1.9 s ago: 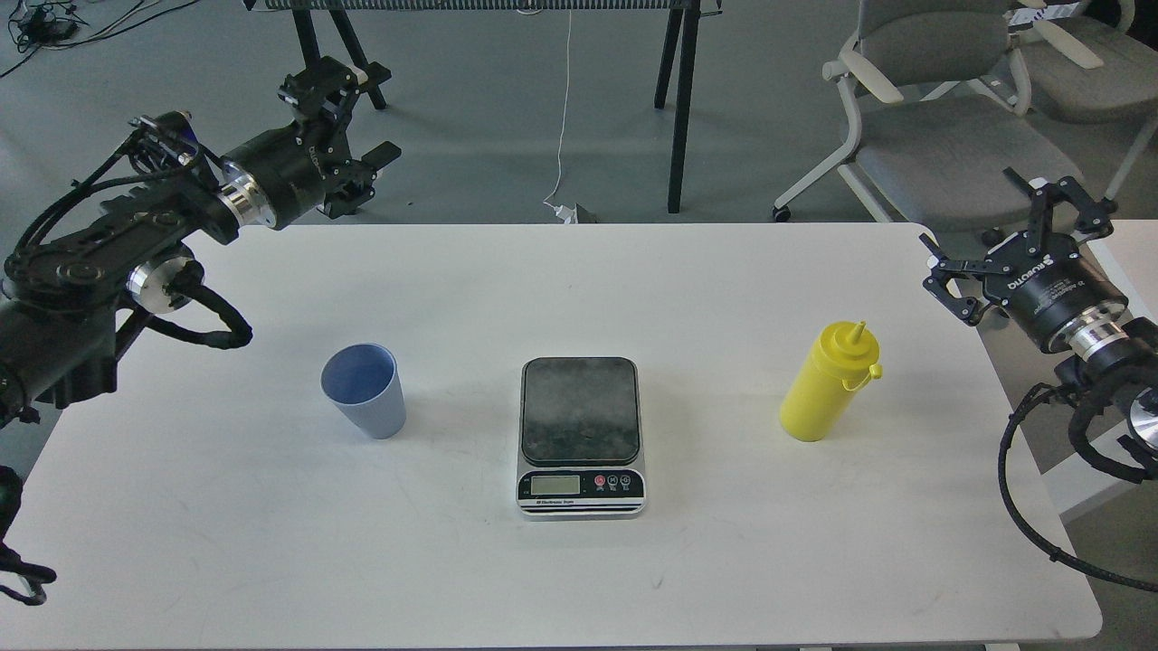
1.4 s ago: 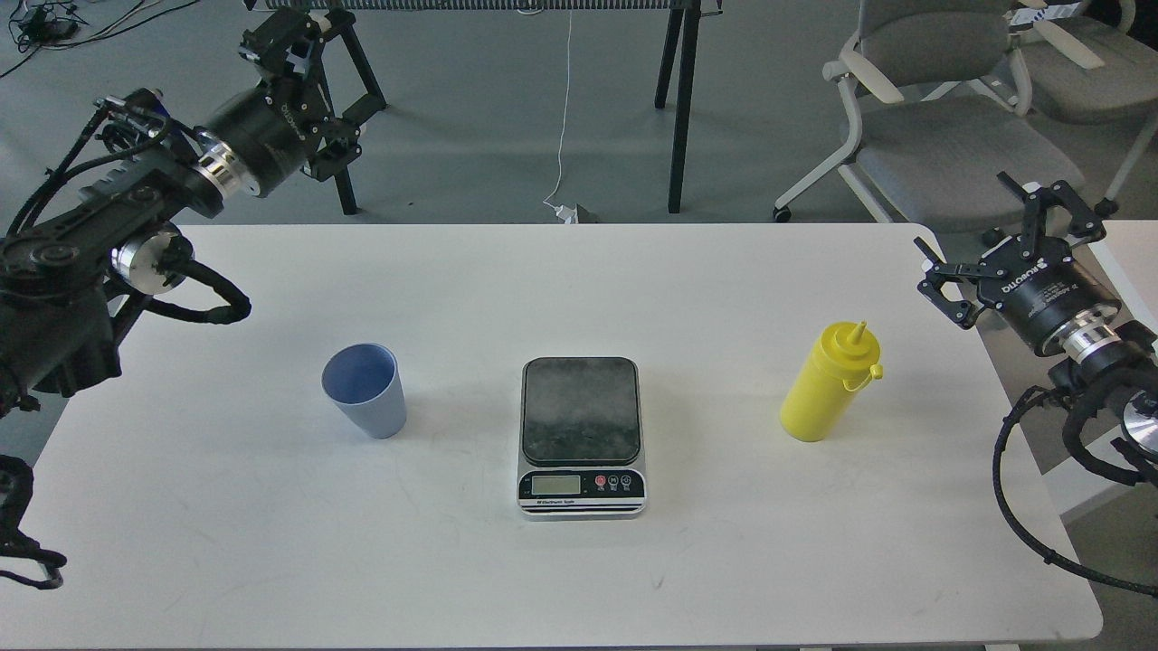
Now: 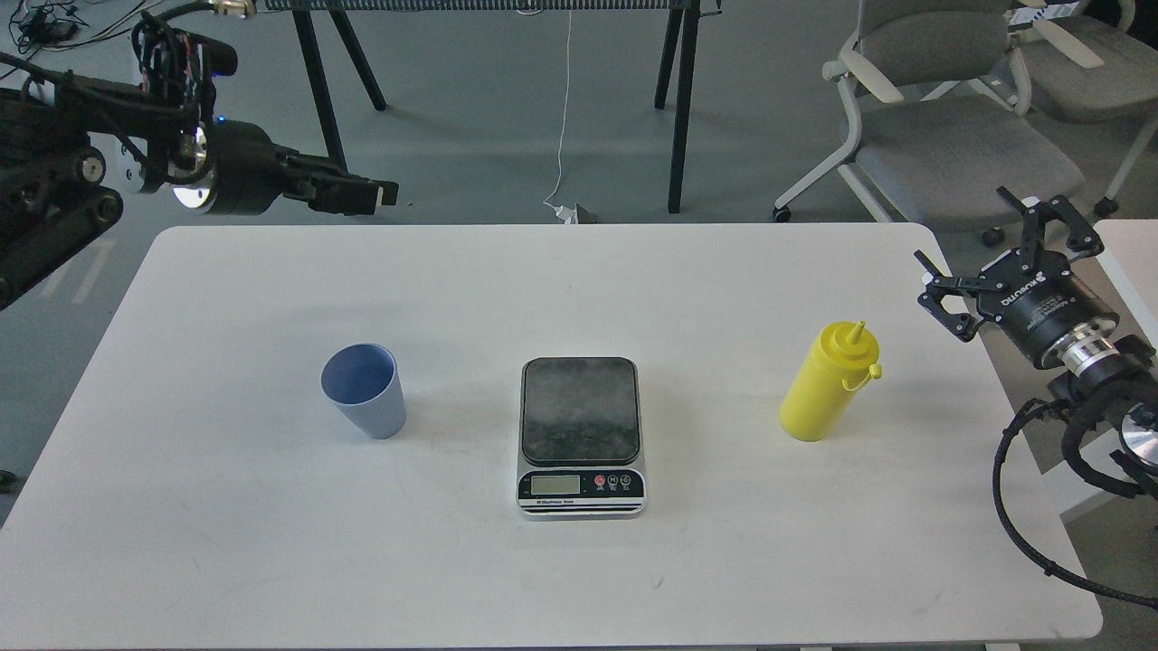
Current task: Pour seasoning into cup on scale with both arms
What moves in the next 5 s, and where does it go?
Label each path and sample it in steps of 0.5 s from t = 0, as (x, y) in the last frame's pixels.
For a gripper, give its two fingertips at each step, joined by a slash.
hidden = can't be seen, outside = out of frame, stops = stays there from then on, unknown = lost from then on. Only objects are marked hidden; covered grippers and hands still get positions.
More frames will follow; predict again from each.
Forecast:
blue plastic cup: (365, 391) (365, 391) (365, 391) (365, 391) (365, 391) (367, 363) (478, 254) (570, 330) (585, 367) (567, 370) (579, 363)
robot's left gripper: (396, 209)/(340, 182) (362, 348)/(316, 304) (364, 377)/(320, 334) (384, 383)/(342, 343) (366, 381)/(347, 363) (357, 379)/(354, 377) (497, 242)/(494, 239) (608, 323)/(605, 317) (585, 351)/(581, 345) (554, 359)/(549, 351) (579, 364)/(552, 323)
robot's right gripper: (1003, 192)/(926, 248) (1002, 205)/(926, 260) (1003, 209)/(928, 264) (1004, 213)/(928, 268) (1004, 218)/(928, 273) (1004, 228)/(929, 282) (1001, 230)/(927, 284) (1013, 236)/(938, 290) (1015, 240)/(941, 293) (1015, 246)/(941, 298) (1012, 250)/(938, 303)

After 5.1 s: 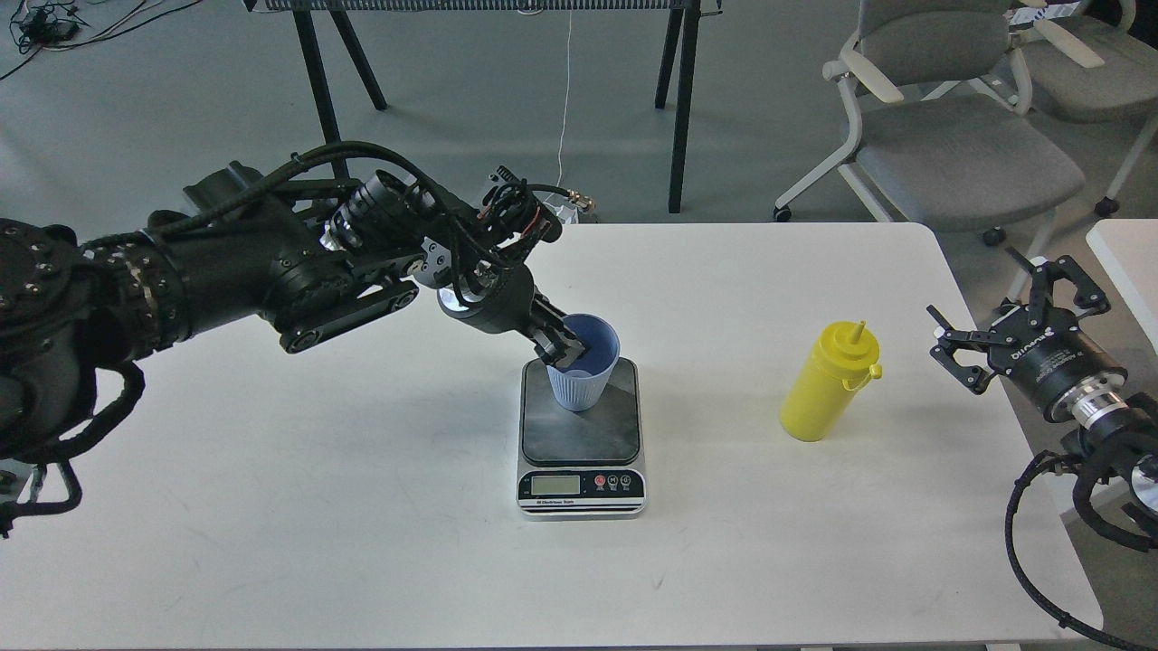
yellow squeeze bottle: (829, 382) (829, 382) (829, 382) (829, 382) (829, 382) (829, 382) (829, 382) (829, 382) (829, 382) (939, 181) hidden
robot's left gripper: (589, 362)/(558, 318) (607, 238)/(555, 198) (539, 103)/(481, 102) (530, 170)/(476, 170) (527, 200)/(473, 200) (522, 212)/(470, 214) (520, 228)/(468, 230) (514, 241)/(463, 245) (511, 255)/(460, 259) (507, 265)/(457, 270) (506, 267)/(456, 272)
robot's right gripper: (1012, 251)/(938, 303) (1031, 238)/(956, 293) outside (1154, 331)/(1060, 343) (986, 440)/(915, 454) (921, 407)/(854, 425) (887, 394)/(822, 415) (882, 368)/(816, 389) (854, 355)/(791, 375) (822, 319)/(821, 319) outside

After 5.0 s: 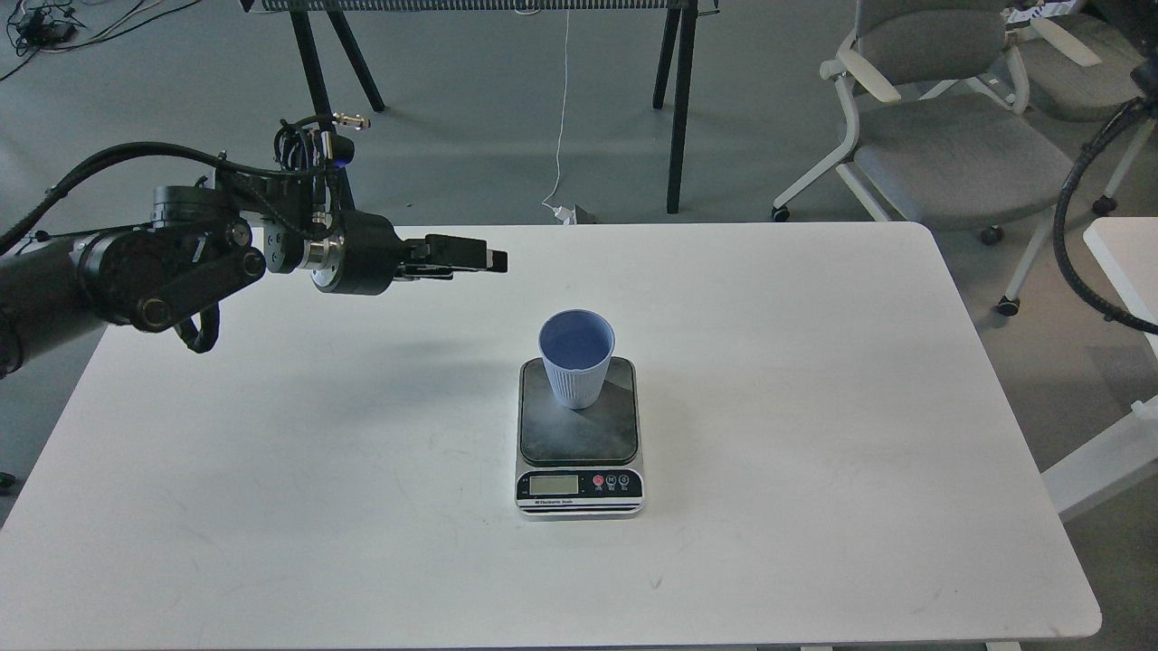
yellow squeeze bottle: hidden (722, 0) (636, 86) (574, 163) (553, 145) (553, 71) (555, 0) hidden hidden (986, 204) (912, 341)
robot's left gripper: (506, 267)/(456, 272) (501, 274)/(452, 280) (500, 280)/(450, 286) (501, 295)/(452, 300) (505, 302)/(456, 308) (502, 312)/(454, 318) (503, 313)/(454, 318) (515, 316)/(466, 320) (518, 321)/(470, 325) (523, 323)/(474, 327) (521, 333)/(473, 337)
robot's right gripper: outside outside (602, 125)/(604, 125) (552, 202)/(554, 201) (532, 241)/(534, 241) (530, 225)/(532, 225) outside outside outside (1001, 192)/(1000, 192) (898, 326)/(895, 326)

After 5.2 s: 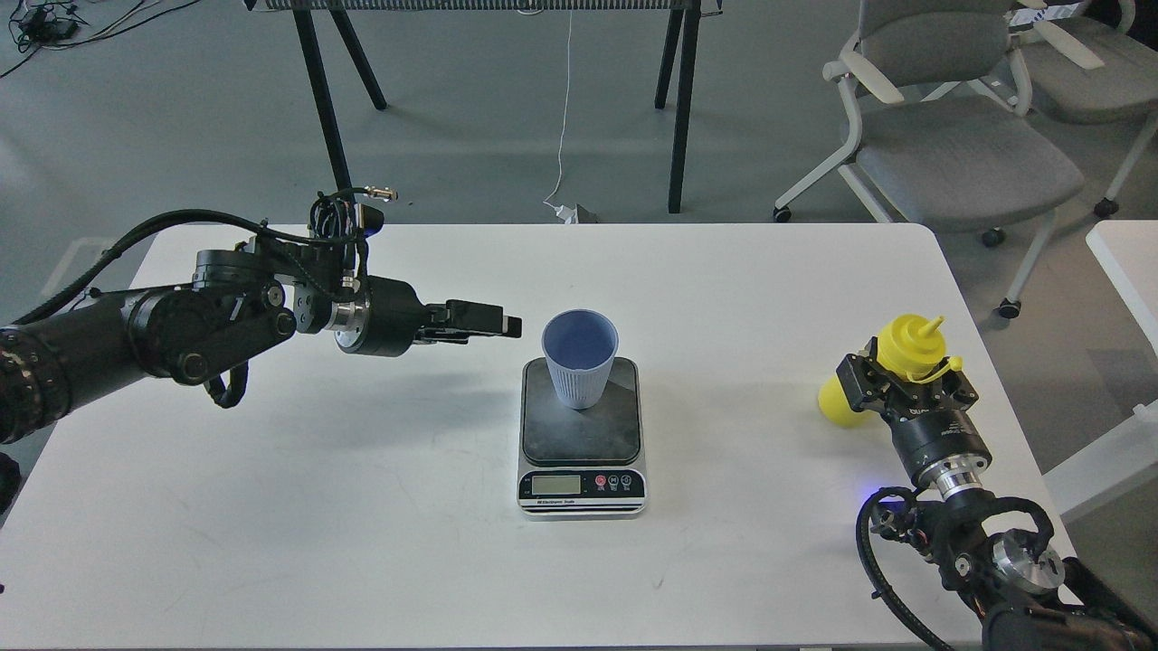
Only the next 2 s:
robot's left gripper: (519, 333)/(471, 337) (517, 338)/(469, 342) (515, 338)/(467, 343) (516, 339)/(468, 344) (479, 313)/(431, 322)
robot's right gripper: (886, 334)/(874, 334) (910, 347)/(841, 347) (937, 362)/(865, 366) (969, 419)/(891, 432) (1115, 257)/(1007, 298)

